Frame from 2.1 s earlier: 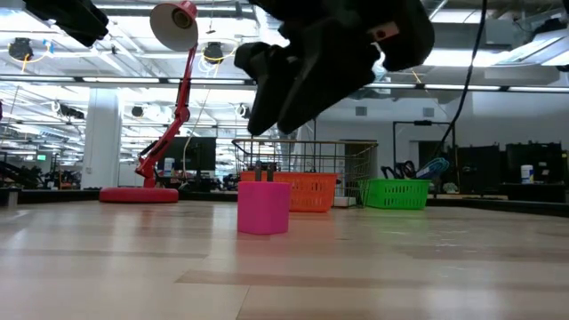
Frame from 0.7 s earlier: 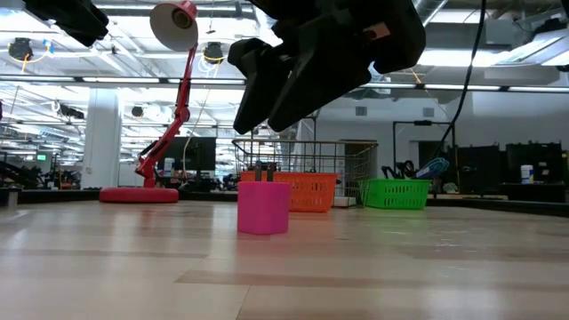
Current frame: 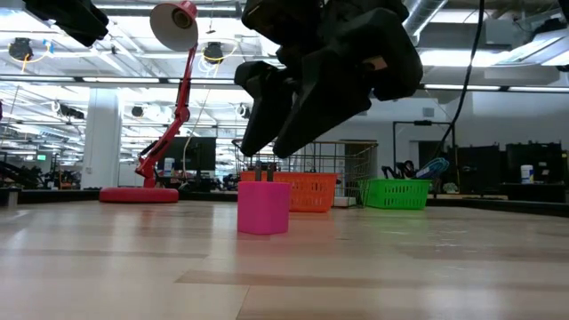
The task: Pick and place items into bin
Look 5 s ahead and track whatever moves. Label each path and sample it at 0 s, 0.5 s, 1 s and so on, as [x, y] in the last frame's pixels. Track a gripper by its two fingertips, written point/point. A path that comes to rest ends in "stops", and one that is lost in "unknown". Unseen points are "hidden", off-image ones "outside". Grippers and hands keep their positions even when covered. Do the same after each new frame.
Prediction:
pink plug adapter: [263, 205] [264, 205] [267, 205] [273, 203] [284, 200] [276, 148] hidden hidden hidden hidden hidden
orange plastic basket: [289, 191] [289, 191] [289, 191] [289, 191] [289, 191] [289, 191] [289, 191] [313, 192] [343, 192] [366, 193] [366, 193]
right gripper: [245, 155]/[279, 156] [249, 178]/[282, 183] [251, 219]/[283, 229] [245, 219]/[273, 231] [261, 214]/[281, 226] [266, 162]/[269, 166] [269, 168]/[271, 171] [324, 179]/[332, 182] [353, 109]/[356, 112] [368, 37]/[365, 41] outside

